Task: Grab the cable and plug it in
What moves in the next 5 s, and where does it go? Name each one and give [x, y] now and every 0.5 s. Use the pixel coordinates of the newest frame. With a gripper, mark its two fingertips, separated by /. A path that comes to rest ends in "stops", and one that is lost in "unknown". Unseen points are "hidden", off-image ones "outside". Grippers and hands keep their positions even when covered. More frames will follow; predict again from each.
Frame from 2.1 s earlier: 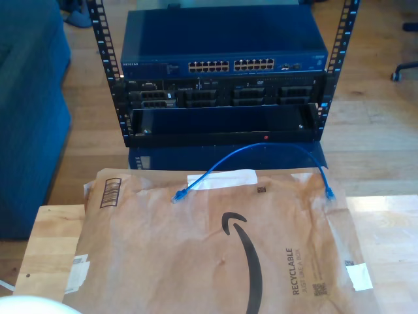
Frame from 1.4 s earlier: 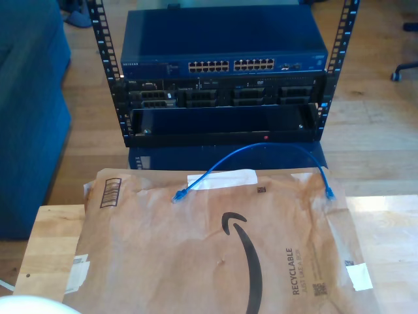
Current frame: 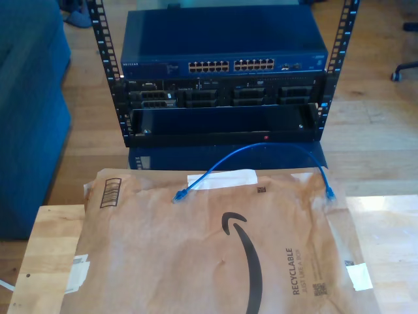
blue ethernet cable: [259, 147] [259, 147] [259, 147] [259, 147] [259, 147] [262, 146] [291, 125] [345, 132] [342, 211] [277, 237] [251, 225]
robot's left gripper: outside [46, 301]/[56, 261] [49, 302]/[59, 264] [54, 303]/[65, 265] [64, 296]/[73, 259] [64, 296]/[73, 259] [83, 249]/[89, 213] [98, 230]/[102, 194] [125, 181]/[133, 143] [135, 167]/[142, 134] [138, 174]/[144, 144]
robot's right gripper: outside [342, 196]/[365, 234] [208, 161]/[224, 189] [190, 169]/[213, 190] [189, 174]/[208, 191] [194, 180]/[203, 189] [206, 157]/[207, 159] [296, 50]/[298, 53] [272, 171]/[274, 175] [220, 185]/[220, 189] [181, 165]/[181, 168]

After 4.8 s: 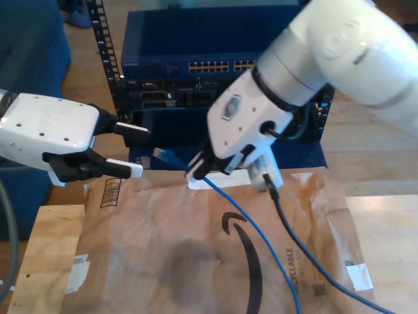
blue ethernet cable: [255, 228] [244, 221] [245, 221] [245, 221] [245, 221] [240, 224] [242, 227] [239, 216] [236, 205] stops
robot's left gripper: [136, 168]/[142, 136] [140, 173]/[145, 147] [139, 168]/[141, 148] [141, 166]/[142, 151] [141, 159]/[141, 150] [142, 159]/[141, 155] [142, 168]/[143, 166] [116, 140]/[120, 139] [108, 139]/[112, 139] [105, 141]/[110, 141] [107, 144]/[112, 143]
robot's right gripper: [193, 172]/[193, 175] [176, 170]/[176, 173] [177, 170]/[177, 173] [177, 171]/[177, 175] [177, 171]/[177, 174] [178, 165]/[180, 179] [207, 104]/[208, 158] [166, 100]/[174, 165] [139, 113]/[156, 180] [135, 112]/[150, 178] [134, 119]/[146, 174]

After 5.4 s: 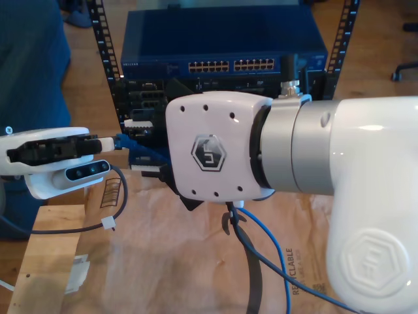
blue ethernet cable: [238, 209] [245, 208] [259, 201] [273, 194] [307, 205] [332, 213] [339, 207] [346, 203] [347, 200] [341, 202] [329, 204]
robot's left gripper: [112, 146]/[117, 145] [115, 146]/[120, 146] [117, 148]/[122, 148] [102, 151]/[132, 147] [39, 169]/[65, 156] outside outside outside outside outside outside
robot's right gripper: [135, 127]/[141, 162] [134, 135]/[139, 162] [135, 139]/[138, 159] [141, 132]/[142, 142] [188, 97]/[188, 105] [258, 89]/[258, 96] [279, 81]/[279, 87] [295, 76]/[295, 82] [296, 74]/[296, 80] [292, 78]/[292, 84] [273, 84]/[273, 90]

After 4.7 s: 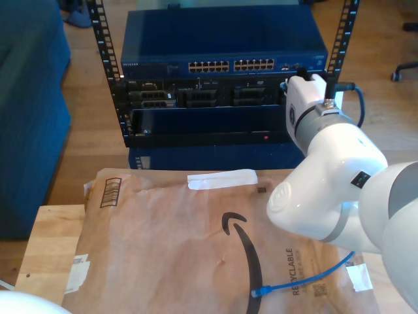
blue ethernet cable: [340, 204] [323, 204] [320, 213] [321, 203] [324, 187] [325, 183] [319, 183] [332, 183] [322, 188] [319, 183] [318, 179]
robot's right gripper: [290, 86]/[290, 91] [262, 88]/[263, 93] [263, 110]/[264, 115] [263, 93]/[264, 98] [262, 87]/[264, 92] [265, 85]/[267, 90] [260, 75]/[261, 80] [281, 86]/[280, 91] [276, 79]/[276, 83] [272, 74]/[272, 78] [277, 73]/[276, 77]

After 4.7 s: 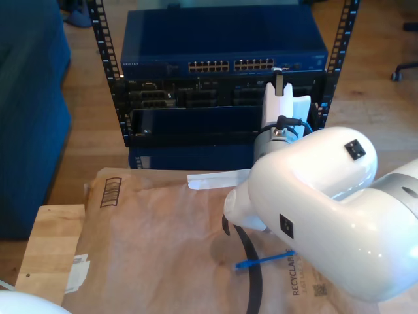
blue ethernet cable: [319, 180] [317, 178] [316, 177] [317, 175] [318, 174] [317, 175] [315, 175] [315, 174] stops
robot's right gripper: [276, 75]/[276, 79] [276, 71]/[275, 75] [273, 70]/[273, 74] [274, 69]/[273, 73] [277, 67]/[276, 71] [273, 67]/[272, 71] stops

